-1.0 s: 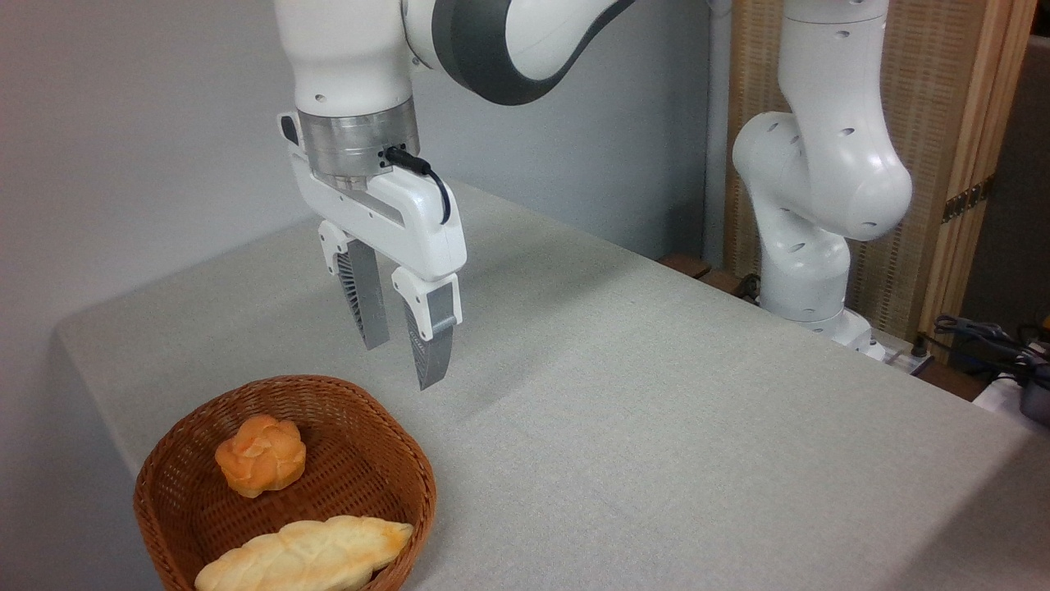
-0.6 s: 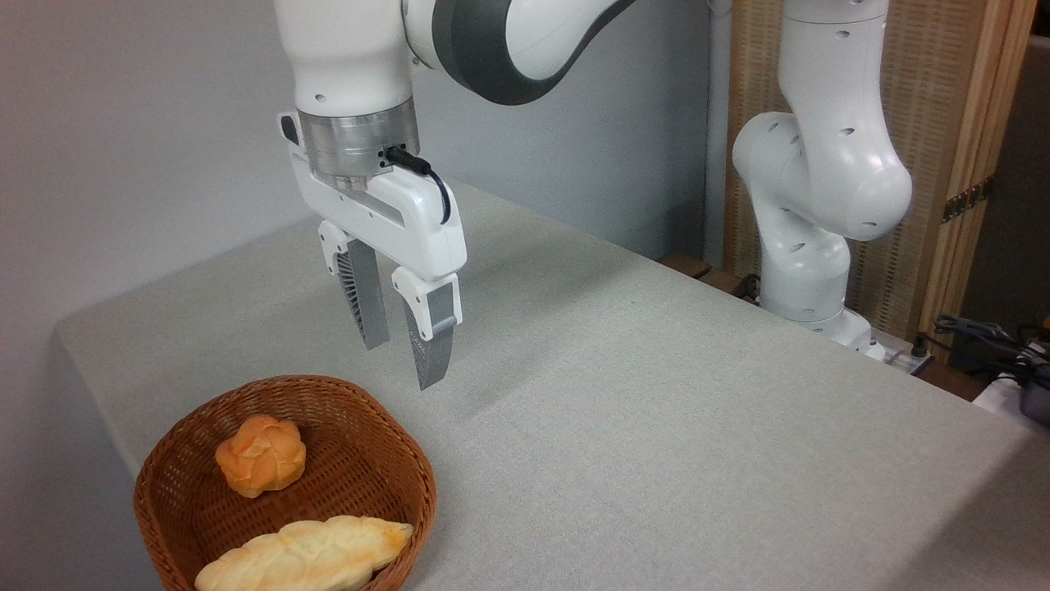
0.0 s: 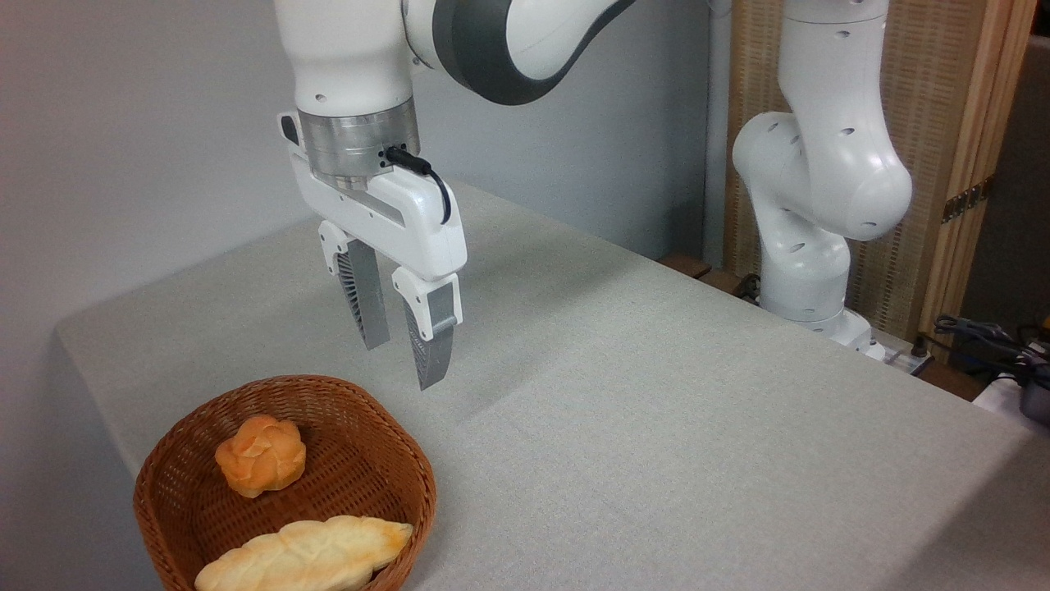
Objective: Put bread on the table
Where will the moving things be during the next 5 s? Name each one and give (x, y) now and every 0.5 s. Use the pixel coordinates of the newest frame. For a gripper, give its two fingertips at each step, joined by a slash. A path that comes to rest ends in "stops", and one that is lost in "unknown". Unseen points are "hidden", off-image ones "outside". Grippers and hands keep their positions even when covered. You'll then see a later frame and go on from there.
round orange bread roll: (261, 455) (261, 455) (261, 455) (260, 454) (259, 453) (266, 463) (259, 456) (258, 455) (323, 388) (423, 364) (440, 382)
robot gripper: (377, 345)/(431, 384) (377, 343)/(431, 384) (345, 356)/(399, 401) (291, 392)/(341, 437) (238, 427)/(284, 473) (256, 445)/(292, 491) (262, 440)/(295, 484) (261, 435)/(287, 469) (322, 369)/(351, 400) (418, 346)/(451, 374) (430, 360)/(469, 389)

